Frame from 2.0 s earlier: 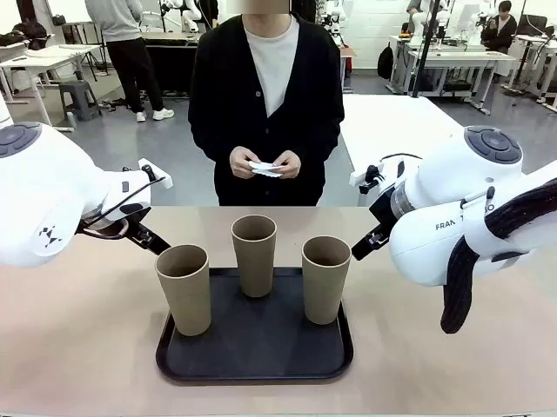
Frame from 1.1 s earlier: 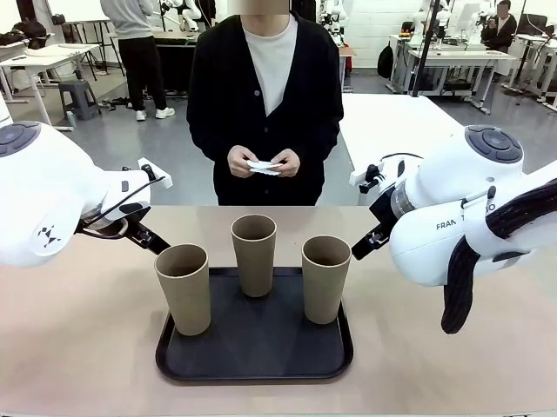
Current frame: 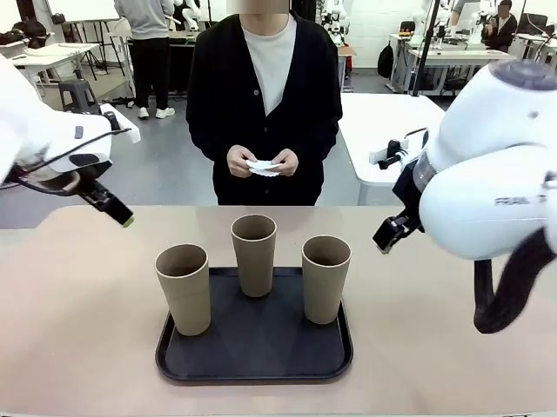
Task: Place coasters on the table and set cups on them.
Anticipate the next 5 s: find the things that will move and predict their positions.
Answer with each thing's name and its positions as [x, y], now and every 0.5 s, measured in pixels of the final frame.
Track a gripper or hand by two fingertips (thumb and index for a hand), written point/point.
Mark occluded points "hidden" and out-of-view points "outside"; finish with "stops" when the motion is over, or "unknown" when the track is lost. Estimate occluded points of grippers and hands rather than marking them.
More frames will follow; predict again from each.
stack of white paper coasters: [265, 170] [265, 169] [265, 170] [267, 171] [268, 172] [269, 173] [276, 162] [277, 159] [269, 167] [252, 173] [249, 174]
hand on the left: [256, 161]/[250, 168] [256, 161]/[250, 167] [256, 162]/[251, 168] [254, 164]/[252, 169] [252, 166]/[252, 171] [251, 168]/[253, 173] [244, 206]/[240, 213] [244, 220]/[233, 229] [249, 176]/[250, 189] [241, 169]/[241, 175] [239, 170]/[239, 175]
hand on the right: [272, 162]/[270, 169] [272, 162]/[270, 169] [273, 163]/[272, 170] [275, 164]/[273, 171] [276, 166]/[273, 173] [278, 167]/[273, 174] [284, 156]/[278, 161] [286, 153]/[280, 157] [277, 163]/[272, 168] [259, 169]/[253, 175] [256, 170]/[251, 175]
robot's left gripper: [126, 225]/[95, 200] [109, 258]/[78, 234] [106, 224]/[77, 216] [69, 177]/[58, 207] [61, 209]/[47, 243] [47, 195]/[33, 231] stops
robot's right gripper: [419, 230]/[383, 249] [460, 250]/[415, 273] [449, 234]/[412, 234] [495, 223]/[489, 181] [537, 258]/[536, 208] [546, 266]/[544, 216] stops

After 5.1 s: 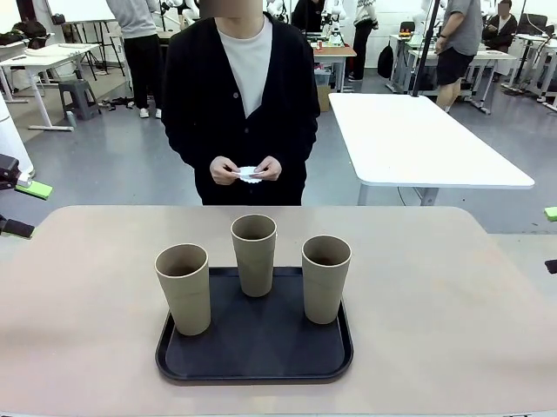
stack of white paper coasters: [249, 175] [254, 174] [262, 173] [265, 172] stops
hand on the left: [238, 170]/[238, 175] [244, 170]/[244, 175] [251, 169]/[250, 175] [254, 169]/[253, 174] [255, 168]/[255, 174] stops
hand on the right: [255, 170]/[251, 175] [260, 169]/[256, 175] [266, 168]/[263, 175] [270, 167]/[266, 174] [271, 167]/[268, 173] [272, 166]/[269, 172] [272, 166]/[268, 172] [272, 166]/[269, 172] [273, 167]/[270, 173] stops
robot's left gripper: [48, 197]/[34, 233] [48, 197]/[34, 233] [39, 213]/[25, 224] [59, 211]/[62, 191] [84, 241]/[93, 213] [80, 238]/[90, 210] [97, 246]/[123, 212] [118, 263]/[143, 230] stops

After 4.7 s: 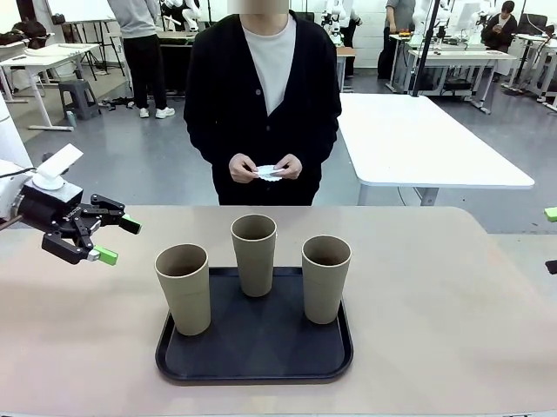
tall beige cup: [185, 288] [185, 288] [185, 288] [185, 288] [185, 288] [185, 288] [186, 288] [188, 289] [190, 290] [191, 289] [181, 247]
robot's left gripper: [116, 261]/[139, 231] [124, 270]/[146, 238] [137, 288]/[158, 257] [156, 288]/[176, 260] [161, 300]/[184, 271] [160, 307]/[186, 278] [164, 311]/[192, 281] [176, 314]/[205, 284] [189, 321]/[214, 296] [190, 323]/[215, 297] [185, 290]/[209, 264]

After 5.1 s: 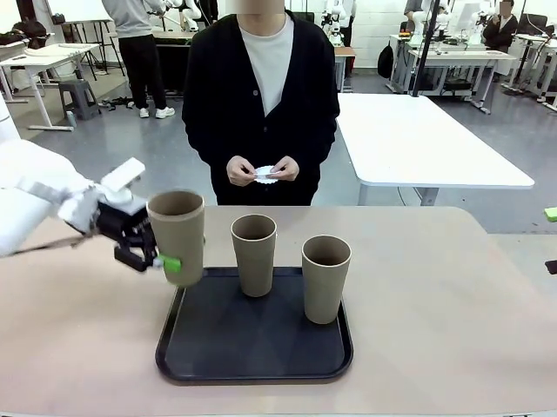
tall beige cup: [178, 236] [165, 160] [165, 162] [174, 157] [201, 159] [229, 160] [251, 162] [250, 162] [251, 166] [259, 181] [265, 188]
robot's left gripper: [182, 270]/[205, 245] [176, 193]/[194, 173] [176, 193]/[193, 173] [186, 185]/[201, 168] [222, 171]/[232, 156] [256, 183]/[263, 168] [258, 185]/[265, 170] [258, 185]/[264, 170] [257, 187]/[264, 172] [263, 206]/[267, 189] [275, 207]/[276, 192]

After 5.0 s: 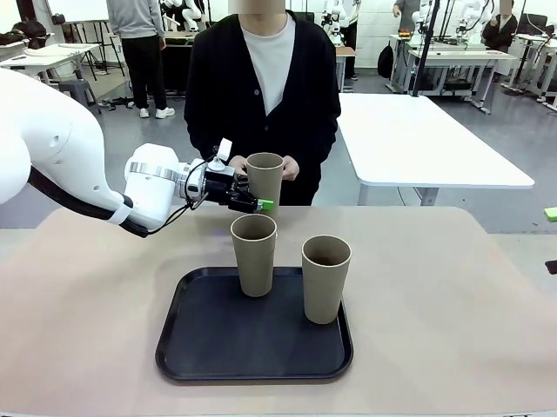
tall beige cup: [265, 188] [263, 192] [261, 194] [260, 198] [260, 203] [259, 207] stops
robot's left gripper: [275, 207]/[276, 192] [273, 211]/[275, 197] [271, 214]/[273, 200] [269, 224]/[272, 210] [268, 225]/[271, 211] [267, 227]/[270, 213] [266, 228]/[270, 212] [264, 233]/[269, 216] [263, 232]/[267, 216] stops

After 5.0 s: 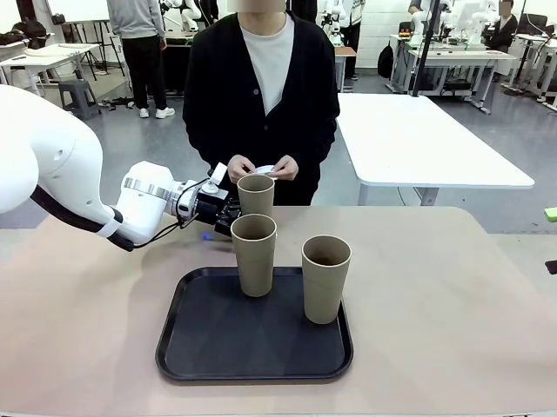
robot's left gripper: [260, 235]/[265, 217] [255, 233]/[261, 216] [251, 233]/[257, 216] [223, 238]/[230, 222] [171, 214]/[182, 200] [194, 189]/[196, 178] [204, 168]/[194, 154] [206, 169]/[197, 156] [205, 167]/[186, 163] [103, 163]/[84, 179] outside/[24, 173]

